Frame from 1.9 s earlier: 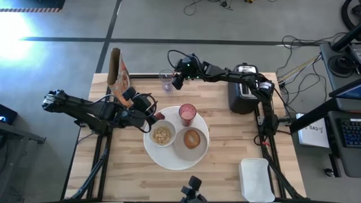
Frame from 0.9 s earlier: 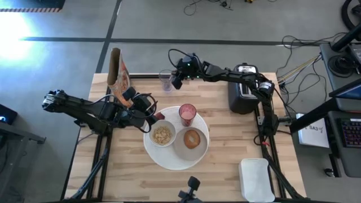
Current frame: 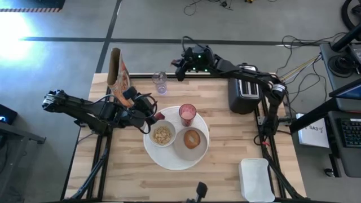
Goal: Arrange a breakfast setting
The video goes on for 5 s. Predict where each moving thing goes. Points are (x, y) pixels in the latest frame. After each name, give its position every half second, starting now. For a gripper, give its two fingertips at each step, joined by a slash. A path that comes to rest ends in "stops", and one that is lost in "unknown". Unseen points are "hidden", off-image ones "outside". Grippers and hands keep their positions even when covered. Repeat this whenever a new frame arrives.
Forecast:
metal spoon with orange handle: (165, 70) (164, 72) (160, 81) (157, 86) (157, 86) (157, 86) (158, 94) (163, 112) (162, 125) (154, 133) (147, 142)
robot's left gripper: (151, 94)/(156, 100) (149, 86)/(155, 92) (148, 83)/(155, 87) (150, 82)/(154, 85) (155, 84)/(155, 84) (159, 85)/(159, 85) (162, 89)/(162, 89) (168, 109)/(168, 109) (161, 124)/(161, 124) (145, 126)/(145, 126) (142, 134)/(142, 134)
robot's right gripper: (173, 62)/(173, 62) (173, 63)/(173, 63) (169, 72)/(169, 72) (167, 78)/(167, 78) (167, 78)/(167, 78) (168, 81)/(168, 80) (179, 87)/(180, 80) (199, 80)/(202, 74) (207, 75)/(209, 70) (210, 71)/(213, 66) (210, 72)/(212, 66)

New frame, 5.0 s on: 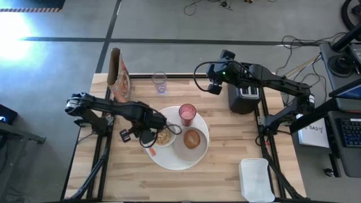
robot's left gripper: (142, 134)/(142, 134) (138, 136)/(138, 136) (146, 136)/(146, 136) (145, 132)/(145, 132) (146, 130)/(145, 130) (146, 130)/(144, 131) (147, 130)/(143, 131) (148, 128)/(144, 130) (156, 128)/(155, 132) stops

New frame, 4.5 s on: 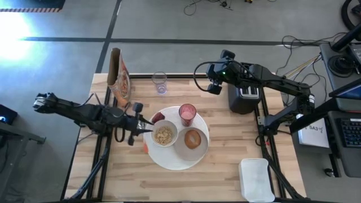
robot's left gripper: (154, 125)/(153, 130) (155, 127)/(154, 132) (154, 125)/(154, 130) (151, 124)/(151, 129) (146, 123)/(146, 127) (142, 120)/(142, 124) stops
robot's right gripper: (210, 71)/(212, 67) (210, 71)/(212, 67) (210, 71)/(212, 67) (210, 71)/(212, 66) (210, 71)/(212, 67) (210, 71)/(212, 67) (210, 71)/(212, 67) (211, 72)/(213, 68) (211, 67)/(214, 64) (222, 86)/(224, 83) (231, 93)/(233, 90)

